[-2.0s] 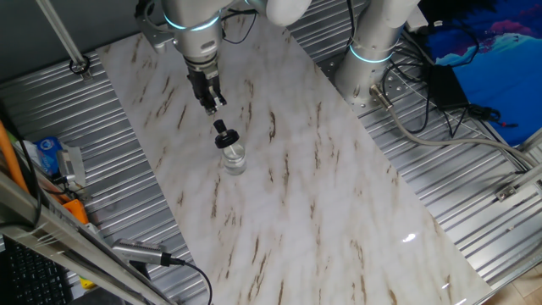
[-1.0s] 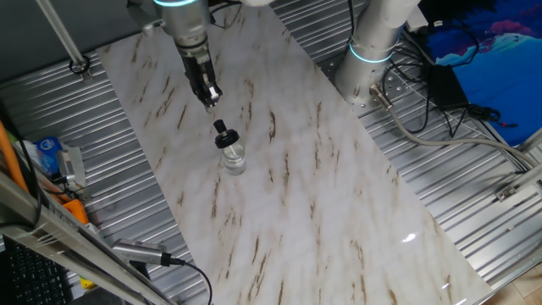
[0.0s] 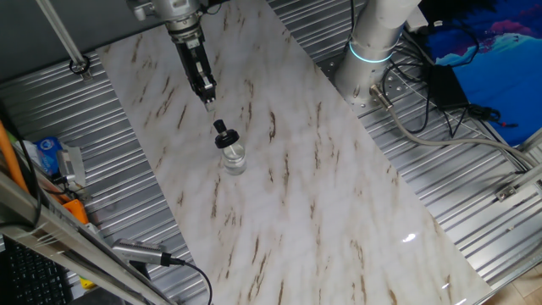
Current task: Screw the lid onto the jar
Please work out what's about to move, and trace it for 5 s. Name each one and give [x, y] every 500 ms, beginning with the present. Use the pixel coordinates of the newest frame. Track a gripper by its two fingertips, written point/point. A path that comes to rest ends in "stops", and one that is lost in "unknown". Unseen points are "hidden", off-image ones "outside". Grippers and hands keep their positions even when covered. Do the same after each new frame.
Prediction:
gripper: [212, 112]/[212, 112] [214, 117]/[211, 114] [215, 122]/[210, 117] [215, 123]/[211, 119] stops

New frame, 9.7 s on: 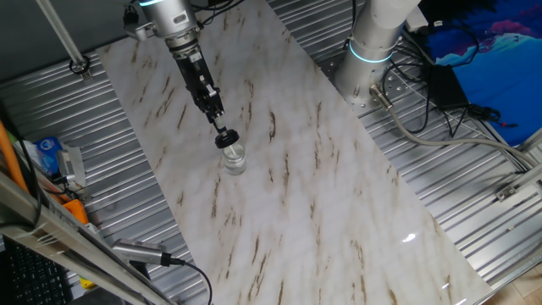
gripper: [222, 126]/[214, 122] [222, 131]/[216, 127] [222, 130]/[216, 127] [221, 133]/[215, 129] [222, 132]/[216, 129] [223, 130]/[219, 128] [223, 130]/[219, 127] [223, 129]/[220, 126] [223, 129]/[219, 126] [222, 134]/[218, 130] [221, 140]/[217, 134]

